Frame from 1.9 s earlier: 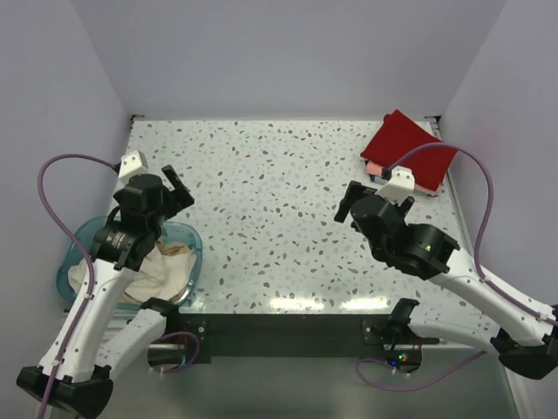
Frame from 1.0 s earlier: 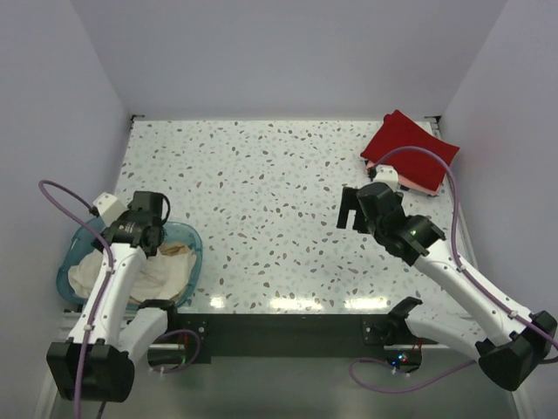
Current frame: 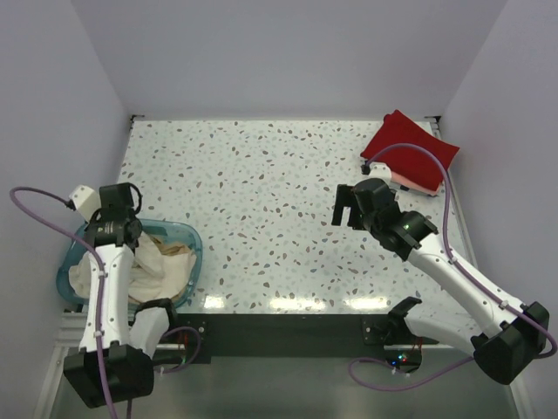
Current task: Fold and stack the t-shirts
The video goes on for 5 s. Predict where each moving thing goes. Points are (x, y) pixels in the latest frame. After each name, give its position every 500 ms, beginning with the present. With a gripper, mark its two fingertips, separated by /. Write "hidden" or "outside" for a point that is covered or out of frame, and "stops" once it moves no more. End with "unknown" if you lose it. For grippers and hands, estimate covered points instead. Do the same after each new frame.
cream t-shirt: (133, 271) (143, 242) (223, 201) (303, 159) (300, 201) (295, 218) (295, 218) (298, 218) (296, 168) (296, 151) (309, 207)
robot's left gripper: (116, 235)/(117, 234) (108, 171)/(108, 170) (164, 61)/(164, 61) (294, 69)/(294, 69) (201, 155)/(220, 147) (236, 200)/(257, 196) (242, 200)/(262, 197) (256, 199)/(258, 199) (251, 148)/(251, 148) (217, 126)/(217, 126) (188, 184)/(205, 181)
robot's right gripper: (335, 212)/(367, 214) (336, 208)/(368, 209) (334, 201)/(366, 203) (343, 186)/(377, 190) (349, 213)/(382, 217) (353, 240)/(383, 248) (354, 238)/(381, 249) (355, 244)/(370, 251) (360, 186)/(360, 186) (377, 147)/(377, 147) (368, 217)/(386, 225)

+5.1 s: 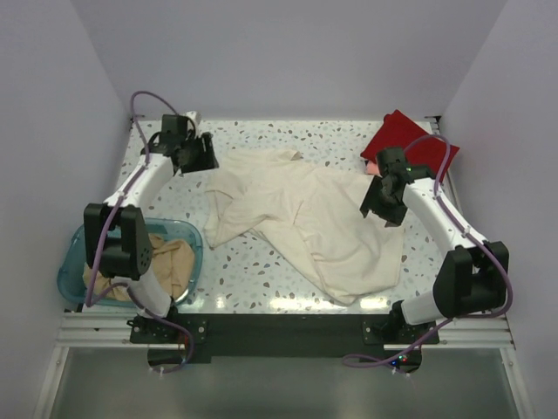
cream t-shirt: (312, 218) (312, 218) (312, 218) (312, 218) (312, 218) (312, 218) (307, 211) (297, 205) (287, 204) (287, 204) (281, 201)
robot's left gripper: (202, 168)/(218, 166) (244, 175)/(254, 175) (253, 175)/(262, 177) (249, 177)/(257, 179) (250, 179)/(256, 180) (254, 180)/(257, 180) (251, 163)/(251, 163) (210, 143)/(210, 143) (180, 144)/(180, 144) (181, 144)/(181, 144) (175, 141)/(175, 141)
robot's right gripper: (366, 216)/(385, 224) (357, 218)/(374, 227) (357, 221)/(373, 230) (357, 224)/(373, 234) (357, 224)/(373, 234) (357, 225)/(373, 235) (357, 239)/(373, 248) (358, 249)/(375, 258) (360, 257)/(381, 267) (349, 268)/(360, 272) (354, 244)/(354, 244)

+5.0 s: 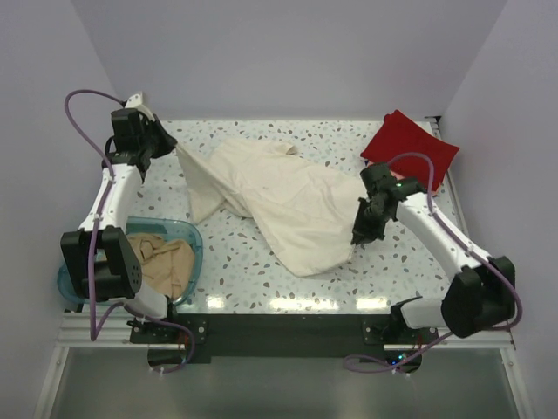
cream t-shirt: (281, 201) (275, 191) (271, 187) (271, 187) (271, 187) (271, 187) (270, 180) (271, 174) (272, 168) (279, 161) (319, 120)
robot's left gripper: (175, 141)/(175, 141) (162, 141)/(162, 141) (165, 143)/(165, 143) (167, 144)/(167, 144) (167, 144)/(167, 144) (169, 144)/(169, 144) (194, 103)/(194, 103) (160, 27)/(160, 27) outside (182, 12)/(182, 12) outside
robot's right gripper: (354, 243)/(354, 243) (358, 201)/(358, 201) (351, 208)/(364, 214) (338, 239)/(348, 243) (341, 236)/(350, 240) (344, 239)/(345, 239) (346, 172)/(346, 172) (400, 96)/(400, 96) (490, 64)/(490, 64) (415, 90)/(415, 90) (500, 83)/(500, 83)

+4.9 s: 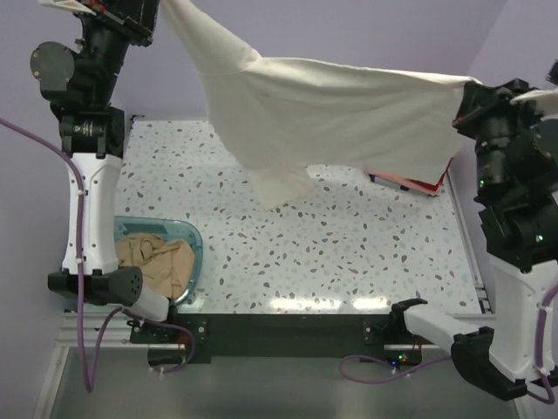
cream t-shirt: (318, 115) (321, 139) (285, 207) (305, 239) (307, 242) (307, 242) (307, 242) (305, 240) (301, 230) (302, 225) (302, 225)
robot's left gripper: outside outside outside (240, 124)/(251, 117) (228, 151)/(245, 146) (225, 204)/(237, 200) (235, 206)/(244, 202) (239, 199)/(239, 199) (213, 164)/(213, 164) (199, 167)/(212, 163) (206, 175)/(225, 173)
robot's right gripper: (474, 81)/(474, 81) outside (483, 125)/(483, 125) (399, 162)/(431, 168) (371, 173)/(401, 182) (355, 218)/(380, 232) (352, 230)/(377, 245) (351, 231)/(376, 246) (357, 222)/(383, 233) (365, 209)/(391, 219) (346, 203)/(374, 209)

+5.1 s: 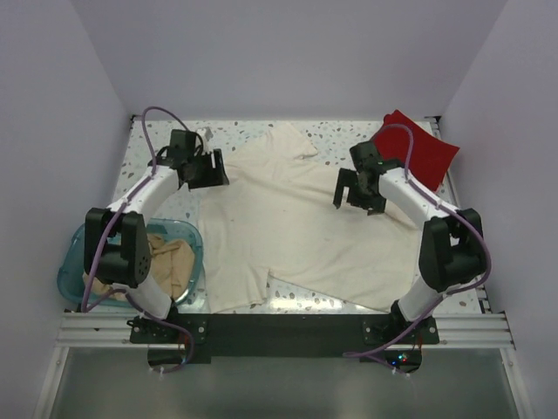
cream t-shirt: (302, 225) (302, 225) (308, 213) (314, 200) (316, 194) stops
robot's left gripper: (210, 184)/(228, 182) (220, 205)/(237, 202) (230, 186)/(245, 182) (243, 162)/(258, 159) (236, 162)/(254, 159) (224, 195)/(238, 195) (225, 229)/(237, 228) (218, 246)/(229, 245) (224, 244)/(228, 244) (225, 235)/(225, 235) (213, 210)/(213, 210)
robot's right gripper: (340, 207)/(368, 213) (334, 229)/(361, 236) (344, 222)/(370, 232) (349, 202)/(375, 212) (345, 188)/(370, 197) (341, 186)/(365, 195) (341, 178)/(365, 188) (342, 186)/(366, 196) (342, 191)/(367, 201) (349, 222)/(375, 231) (345, 223)/(371, 231)

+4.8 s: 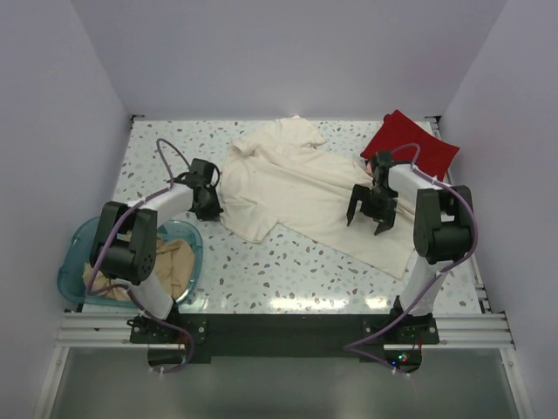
cream t-shirt: (316, 194) (307, 187) (305, 188) (305, 189) (305, 189) (305, 189) (304, 196) (301, 205) (300, 207) (303, 200) (304, 193)
robot's left gripper: (218, 218)/(218, 218) (201, 196)/(201, 196) (200, 185)/(200, 185) (201, 182)/(201, 182) (202, 183)/(202, 183) (202, 183)/(202, 183) (198, 197)/(198, 197) (189, 215)/(189, 215) (213, 203)/(213, 203) (229, 166)/(229, 166) (233, 152)/(233, 152)
robot's right gripper: (349, 225)/(374, 233) (331, 214)/(356, 221) (354, 235)/(380, 245) (364, 275)/(378, 281) (369, 271)/(379, 277) (367, 275)/(368, 275) (371, 286)/(371, 286) (375, 297)/(375, 297) (374, 295)/(374, 295) (369, 270)/(369, 270) (387, 253)/(387, 253)

